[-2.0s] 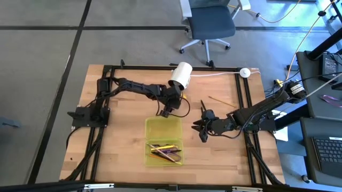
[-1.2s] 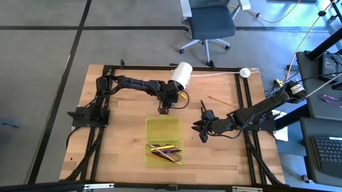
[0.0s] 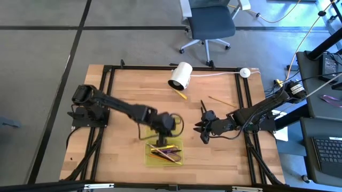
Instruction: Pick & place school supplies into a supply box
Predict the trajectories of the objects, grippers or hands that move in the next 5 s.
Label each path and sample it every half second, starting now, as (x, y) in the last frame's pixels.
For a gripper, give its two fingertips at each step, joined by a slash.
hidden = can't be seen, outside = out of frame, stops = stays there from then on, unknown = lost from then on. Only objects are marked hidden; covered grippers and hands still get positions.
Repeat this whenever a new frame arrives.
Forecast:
dark brown pen: (204, 117) (204, 117) (204, 117) (204, 117) (204, 117) (204, 117) (204, 117) hidden hidden hidden (188, 131)
robot's left gripper: (172, 134)/(172, 135) (173, 152)/(173, 152) (171, 154)/(171, 154) (171, 153)/(171, 156) (171, 142)/(171, 147) (173, 122)/(174, 127) (174, 121)/(174, 126) (172, 116)/(172, 121) (172, 115)/(172, 120) (172, 115)/(172, 120) (165, 117)/(166, 122)
robot's right gripper: (193, 129)/(195, 125) (195, 128)/(197, 125) (196, 129)/(197, 126) (197, 129)/(198, 126) (198, 127)/(200, 124) (202, 120)/(204, 118) (204, 120)/(207, 118) (202, 123)/(207, 120) (203, 125)/(206, 123) (205, 124)/(206, 124) (194, 136)/(195, 136)

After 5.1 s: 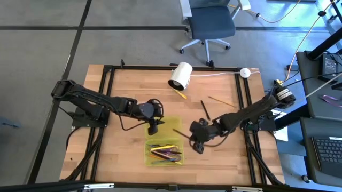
dark brown pen: (183, 135) (168, 149) (162, 154) stops
robot's left gripper: (164, 117)/(165, 122) (158, 110)/(159, 115) (158, 112)/(159, 116) (158, 113)/(158, 117) (158, 112)/(159, 117) (159, 104)/(160, 109) stops
robot's right gripper: (190, 139)/(190, 139) (175, 154)/(175, 153) (175, 158)/(175, 157) (176, 155)/(176, 150) (192, 126)/(194, 121) (195, 109)/(198, 105) (193, 104)/(195, 100) (185, 99)/(187, 95) (183, 98)/(185, 94) (183, 98)/(185, 96) (185, 101)/(185, 100)

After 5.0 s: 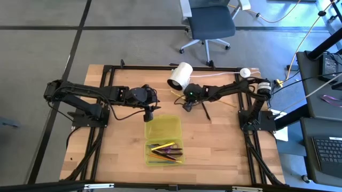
yellow pen: (180, 97) (178, 113) (173, 141) (168, 151) stops
robot's left gripper: (160, 102)/(161, 107) (160, 104)/(161, 108) (160, 103)/(161, 107) (160, 103)/(161, 107) (159, 103)/(161, 107) (159, 104)/(160, 108) (156, 105)/(158, 109) (156, 105)/(158, 109) (159, 104)/(160, 108) (155, 101)/(156, 106) (146, 105)/(147, 109)
robot's right gripper: (185, 101)/(185, 100) (185, 116)/(186, 114) (180, 143)/(181, 141) (173, 155)/(173, 153) (175, 154)/(175, 152) (175, 155)/(175, 150) (182, 140)/(183, 133) (203, 115)/(207, 111) (205, 114)/(209, 111) (205, 116)/(209, 113) (204, 117)/(207, 115)

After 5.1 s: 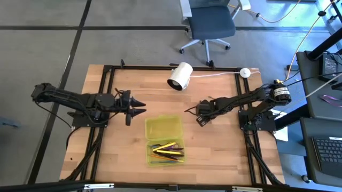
black pen: (205, 110) (199, 114) (185, 123) (174, 140) (172, 150) (173, 153) stops
robot's right gripper: (205, 117)/(207, 115) (205, 118)/(206, 117) (189, 129)/(190, 128) (180, 141)/(180, 140) (176, 158)/(176, 157) (179, 158)/(179, 157) (179, 158)/(179, 153) (201, 112)/(203, 108) (209, 98)/(214, 92) (210, 99)/(213, 94) (209, 99)/(211, 96)

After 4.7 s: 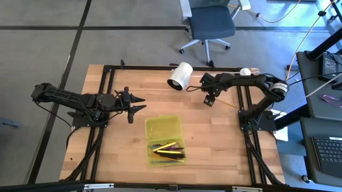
yellow wooden pencil: (222, 102) (222, 102) (222, 103) (220, 109) (218, 114) (215, 119) (207, 126) (187, 133) (176, 144) (172, 152) (173, 152)
robot's right gripper: (209, 99)/(211, 95) (210, 99)/(212, 96) (209, 99)/(209, 99) (208, 104)/(208, 104) (206, 110)/(206, 109) (203, 113)/(203, 113) (198, 121)/(198, 120) (176, 125)/(176, 125) (158, 138)/(158, 137) (158, 148)/(158, 147) (158, 149)/(158, 148)

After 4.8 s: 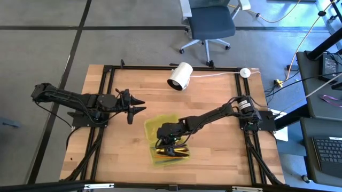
robot's left gripper: (146, 103)/(146, 107) (146, 104)/(146, 108) (148, 106)/(147, 109) (153, 142)/(152, 147) (148, 163)/(149, 168) (147, 159)/(148, 164) (150, 147)/(151, 151) (148, 145)/(150, 149) (140, 137)/(142, 141) (144, 137)/(146, 141) (149, 139)/(151, 145)
robot's right gripper: (159, 149)/(159, 148) (158, 150)/(158, 148) (171, 142)/(170, 138) (189, 135)/(190, 131) (190, 139)/(190, 134) (189, 143)/(189, 138) (189, 150)/(189, 146) (191, 151)/(191, 147) (195, 144)/(195, 140) stops

